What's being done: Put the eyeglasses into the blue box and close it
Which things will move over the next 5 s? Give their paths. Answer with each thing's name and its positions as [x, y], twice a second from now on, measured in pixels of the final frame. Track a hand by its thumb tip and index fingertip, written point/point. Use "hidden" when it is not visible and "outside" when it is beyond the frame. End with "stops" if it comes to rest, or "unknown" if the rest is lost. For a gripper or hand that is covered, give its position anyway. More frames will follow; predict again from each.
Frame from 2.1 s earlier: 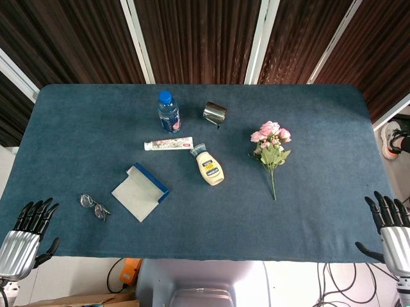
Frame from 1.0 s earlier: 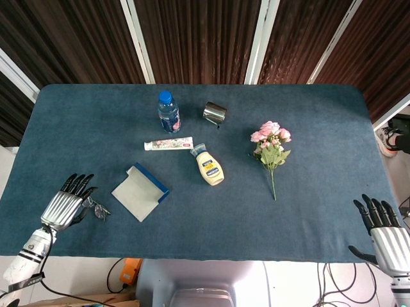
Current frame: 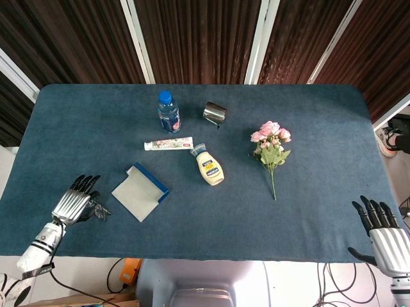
thin-framed eyeglasses: [94, 207] [95, 207] [97, 207] [119, 193] [136, 185] [142, 184] [146, 185] stops
left robot hand: [95, 206]/[99, 195] [97, 201]/[97, 196] [97, 203]/[99, 195] [118, 189]/[121, 181] [136, 180]/[140, 172] [143, 179]/[147, 171] [147, 180]/[151, 172] [147, 180]/[152, 172] [147, 179]/[151, 171] [147, 182]/[155, 163] [132, 203]/[143, 175]
right robot hand: [348, 248]/[352, 201] [348, 249]/[352, 202] [348, 249]/[352, 202] [348, 249]/[353, 202] [353, 248]/[359, 201] [356, 248]/[363, 201] [356, 248]/[363, 201] [356, 249]/[363, 201] [356, 249]/[363, 201] [356, 249]/[362, 201] [352, 251]/[357, 203]

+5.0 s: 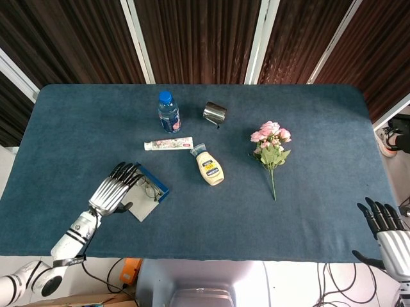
thin-framed eyeglasses: [146, 185] [146, 185] [146, 185] [146, 185] [146, 185] [146, 185] [146, 186] [147, 186] [148, 184] [150, 179] [150, 174]
blue glasses box with grey lining: [140, 191] [140, 191] [140, 191] [140, 191] [140, 191] [140, 191] [141, 191] [142, 192] [144, 190] [146, 184] [147, 177]
left robot hand: [132, 203]/[143, 175] [118, 214]/[131, 185] [119, 217]/[132, 194] [125, 216]/[137, 198] [129, 216]/[140, 199] [132, 215]/[141, 201] [135, 216]/[144, 202] [140, 217]/[147, 205] [146, 214]/[152, 200] [151, 206]/[156, 189] [152, 193]/[155, 180]

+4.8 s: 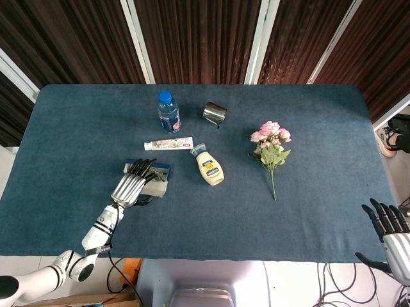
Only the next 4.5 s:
thin-framed eyeglasses: [150, 174] [150, 175] [150, 179] [150, 184] [150, 185] [151, 185] hidden hidden hidden hidden
blue glasses box with grey lining: [146, 178] [148, 175] [148, 182] [148, 189] [149, 186] stops
left robot hand: [153, 197]/[158, 180] [150, 188]/[151, 180] [145, 197]/[146, 191] [140, 205]/[142, 200] [143, 200]/[146, 192] [149, 191]/[153, 177] [151, 184]/[157, 168] [150, 185]/[159, 165] [144, 191]/[156, 168] [141, 193]/[153, 172]

